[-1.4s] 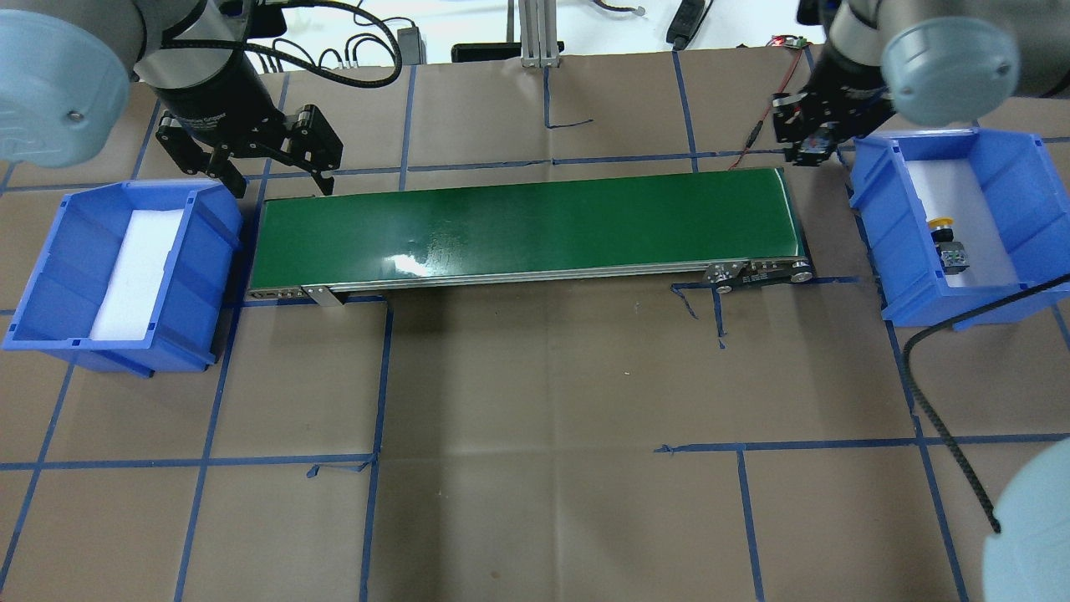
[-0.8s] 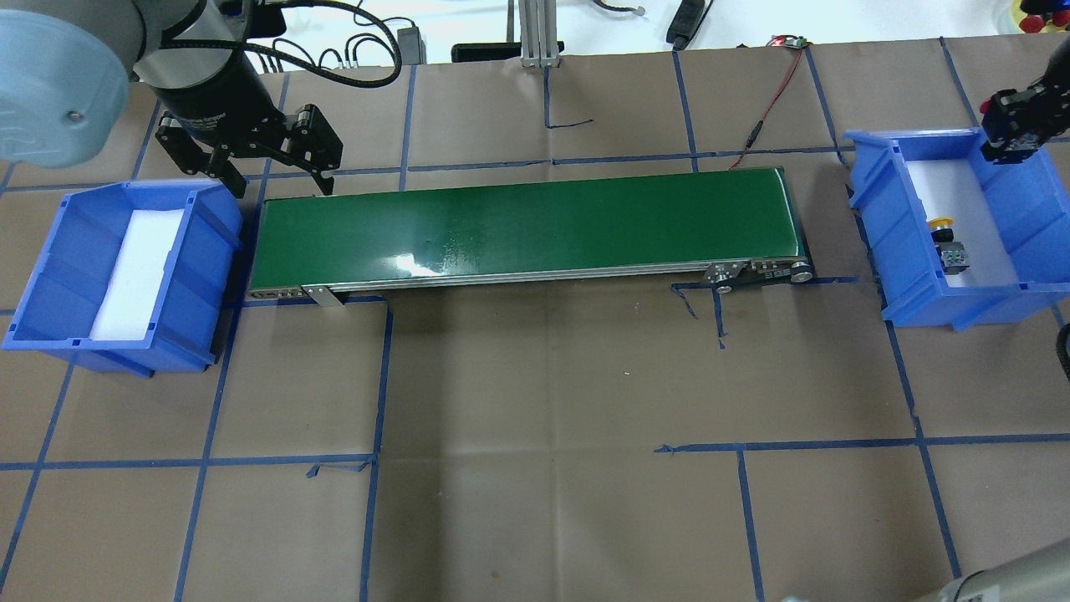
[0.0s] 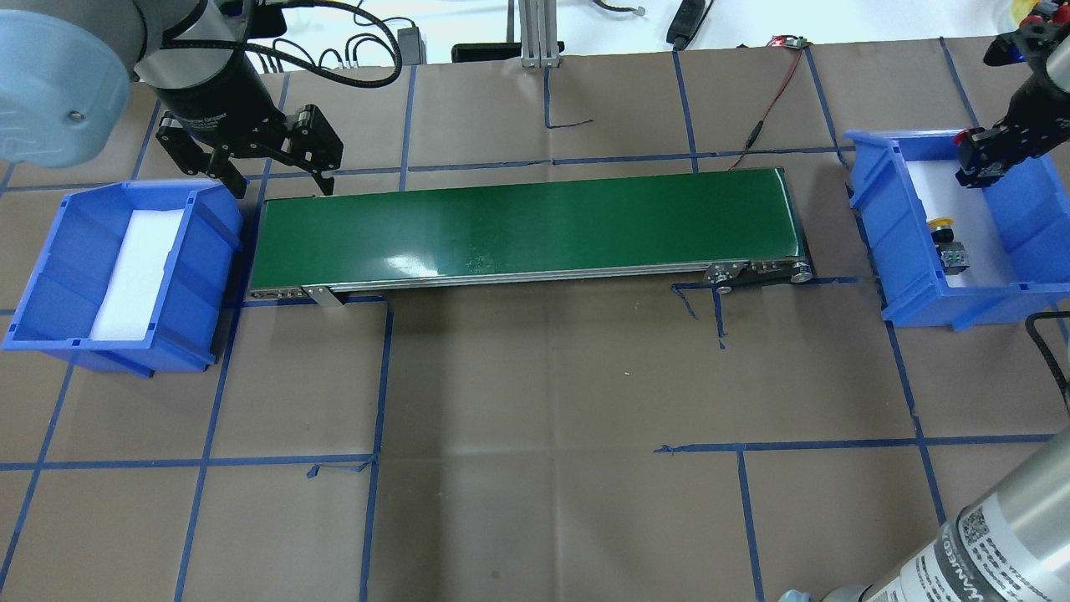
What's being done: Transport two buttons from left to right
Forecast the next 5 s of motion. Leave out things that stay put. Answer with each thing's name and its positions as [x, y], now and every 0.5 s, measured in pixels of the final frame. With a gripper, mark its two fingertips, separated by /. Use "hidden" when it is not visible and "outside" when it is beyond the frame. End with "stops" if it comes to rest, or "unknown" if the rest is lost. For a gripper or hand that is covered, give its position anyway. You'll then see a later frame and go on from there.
red-capped push button: [973, 161] [945, 174] [930, 181] stops
robot's right gripper: [969, 176]/[996, 171] [939, 187]/[964, 183] [923, 197]/[947, 193] [903, 191]/[950, 186] [908, 181]/[961, 175] [931, 156]/[991, 149] [924, 105]/[992, 103] [812, 98]/[892, 101] [713, 157]/[797, 153] [717, 178]/[804, 174] [719, 178]/[809, 173]

